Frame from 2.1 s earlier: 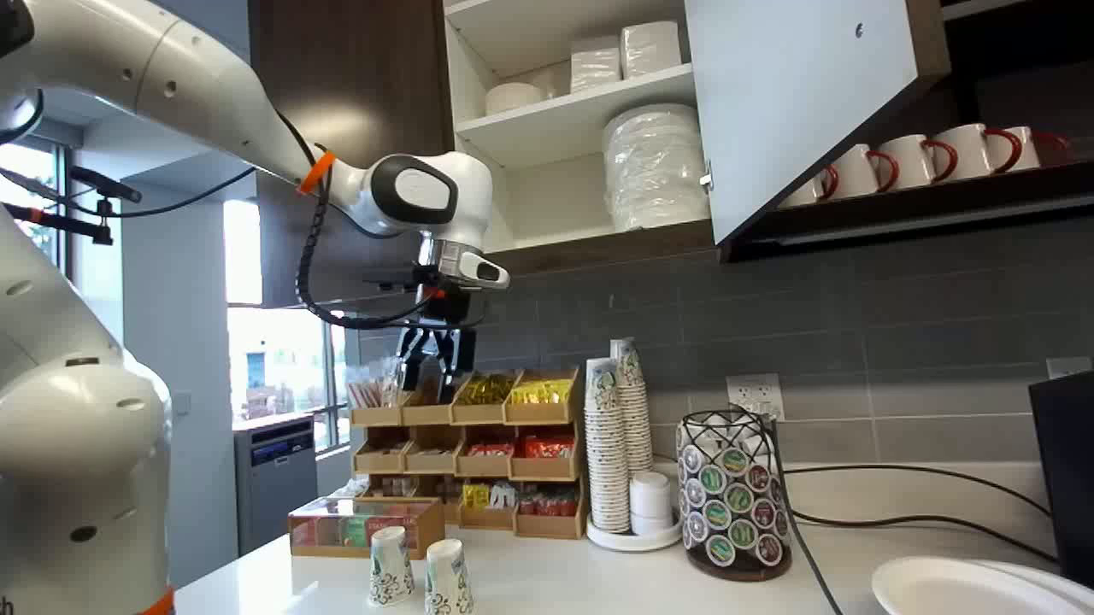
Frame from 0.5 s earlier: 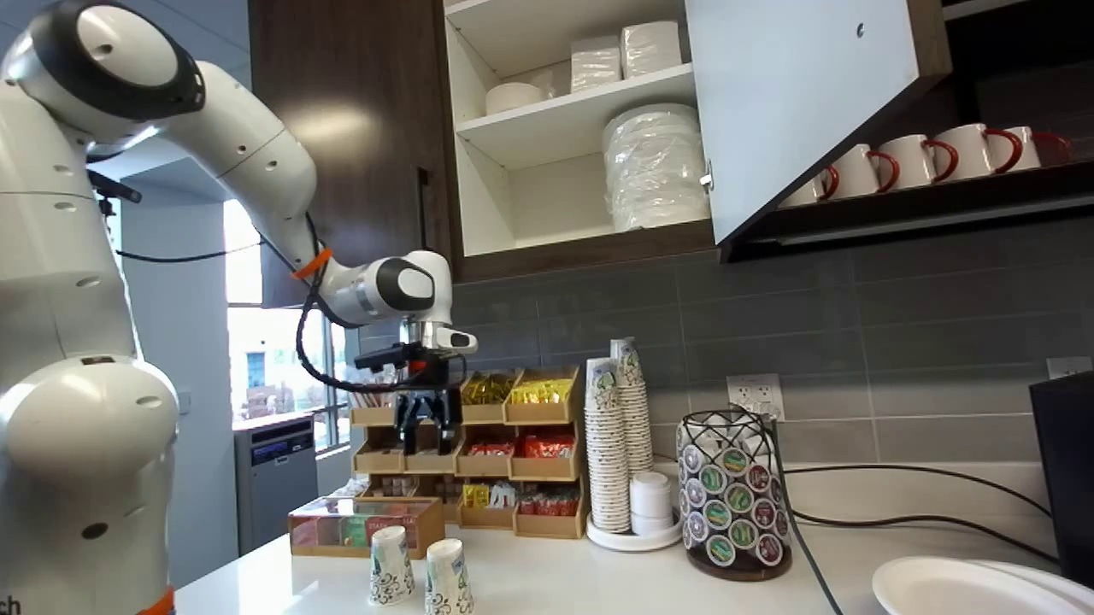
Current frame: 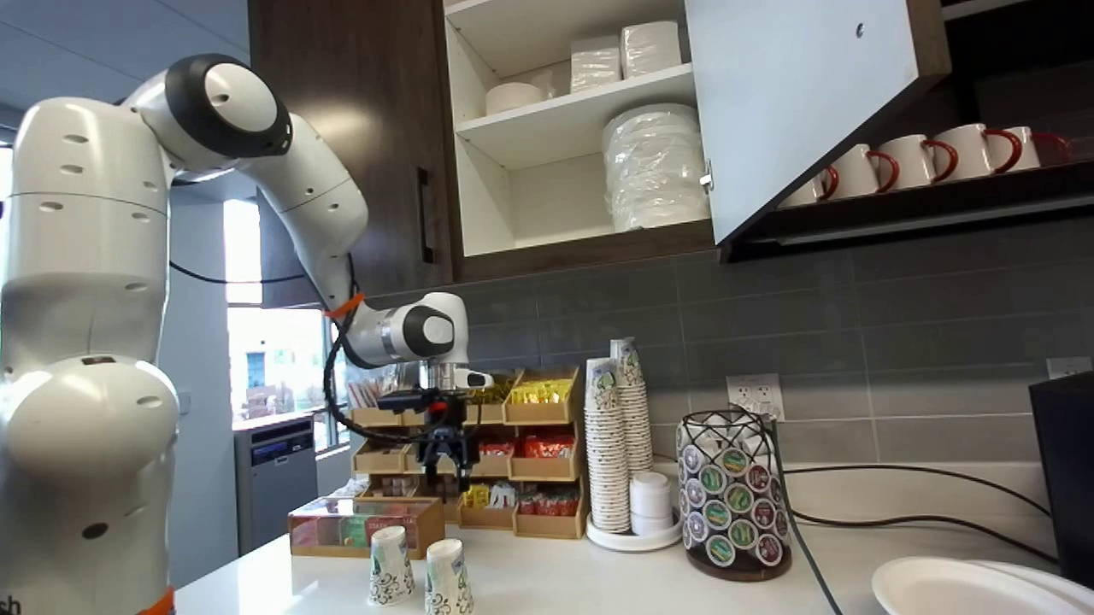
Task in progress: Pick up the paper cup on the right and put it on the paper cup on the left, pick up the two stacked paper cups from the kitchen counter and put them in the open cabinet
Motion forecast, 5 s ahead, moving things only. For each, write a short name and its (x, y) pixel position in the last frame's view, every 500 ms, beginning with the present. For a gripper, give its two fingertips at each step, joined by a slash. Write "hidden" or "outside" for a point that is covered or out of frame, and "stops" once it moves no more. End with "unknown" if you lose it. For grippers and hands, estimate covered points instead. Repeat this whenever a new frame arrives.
patterned paper cup: (448, 579) (448, 579) (448, 579) (449, 578) (453, 574) (455, 535) (435, 503) (402, 489) (395, 502) (389, 519) (388, 542)
gripper: (464, 491)/(433, 488) (467, 497)/(436, 492) (458, 539)/(429, 527) (456, 561)/(427, 547) (457, 563)/(437, 553) (468, 525)/(448, 518) (442, 475)/(421, 471) (407, 476)/(384, 471) (400, 492)/(376, 485) (401, 502)/(378, 495) (406, 519)/(375, 509)

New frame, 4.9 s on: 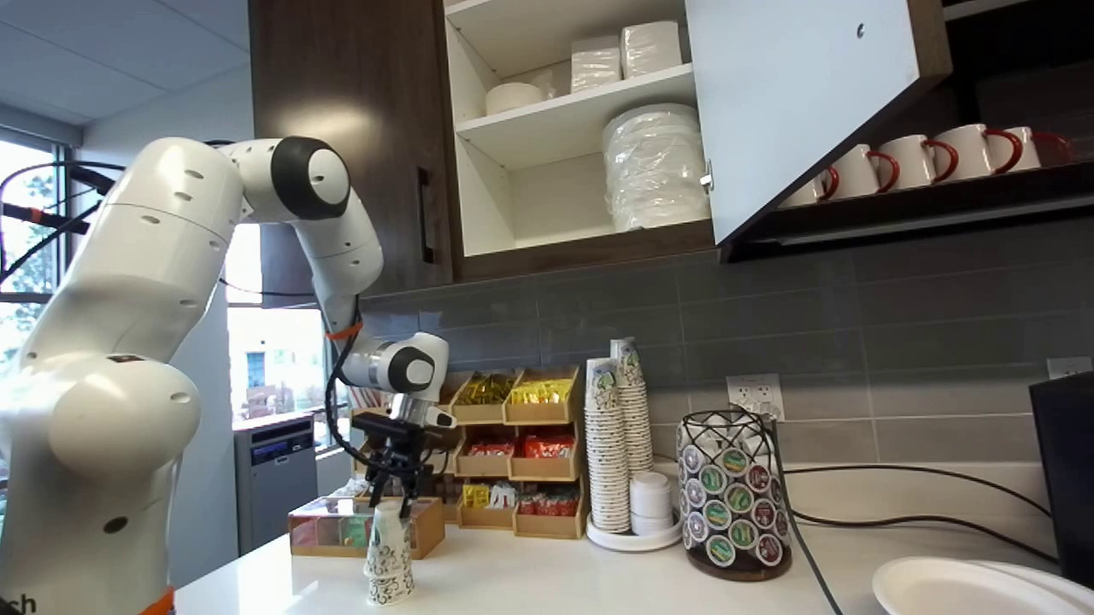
patterned paper cup: (388, 540) (390, 553) (405, 558) (456, 545) (493, 534) (482, 555) (477, 567) (474, 573) (470, 586) (474, 584) (479, 583)
patterned paper cup: (391, 565) (391, 565) (405, 563) (456, 551) (495, 539) (485, 560) (480, 572) (478, 577) (473, 587) (478, 586) (482, 584)
gripper: (404, 517)/(376, 507) (405, 539)/(372, 527) (410, 548)/(385, 538) (469, 528)/(446, 524) (498, 509)/(478, 516) (482, 528)/(465, 541) (482, 540)/(458, 557) (482, 536)/(458, 545) (482, 537)/(461, 534) (494, 531)/(481, 520) (499, 530)/(487, 519)

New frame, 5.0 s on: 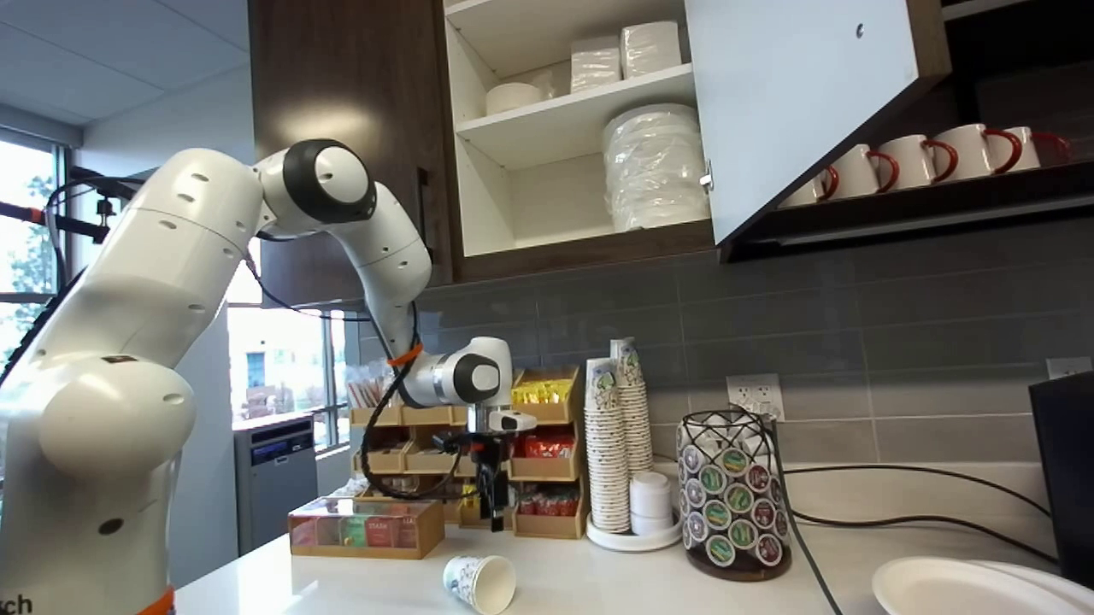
patterned paper cup: (479, 583) (472, 584) (477, 583) (480, 571) (483, 559) (490, 540) (503, 505) (512, 474) (515, 450) (516, 395) (503, 331)
patterned paper cup: (482, 584) (476, 586) (480, 584) (484, 571) (487, 557) (493, 536) (505, 501) (514, 469) (515, 445) (516, 390) (502, 325)
gripper: (499, 530)/(487, 519) (522, 553)/(524, 536) (499, 596)/(515, 577) (469, 591)/(491, 576) (469, 563)/(480, 558) (493, 547)/(495, 546) (509, 503)/(509, 502) (515, 464)/(515, 463) (513, 453)/(513, 452) (522, 385)/(522, 384) (503, 305)/(502, 305)

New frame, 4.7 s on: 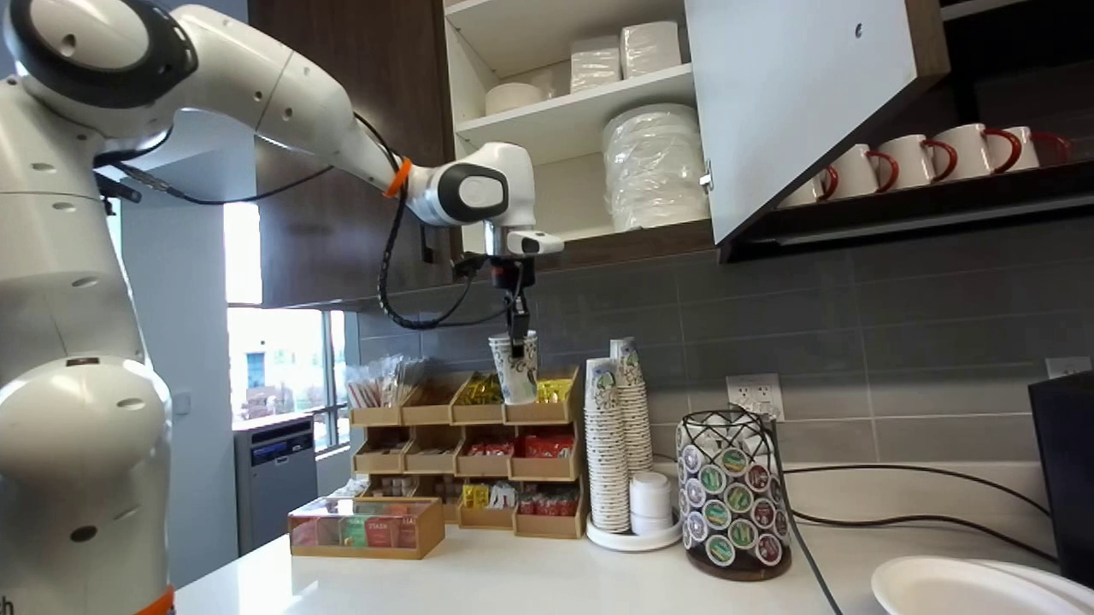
patterned paper cup: (515, 369) (497, 311) (486, 273) (475, 236) (471, 210) (486, 216) (494, 219) (498, 220) (506, 223) stops
patterned paper cup: (515, 364) (495, 306) (484, 268) (473, 232) (470, 207) (485, 213) (492, 215) (497, 217) (505, 220) stops
gripper: (519, 358)/(518, 357) (500, 295)/(499, 295) (501, 290)/(501, 289) (477, 221)/(476, 221) (477, 195)/(475, 195) (498, 202)/(497, 202) (498, 205)/(497, 205) (505, 212)/(504, 212) (510, 213)/(505, 212) (513, 202)/(502, 200) (522, 174)/(506, 173)

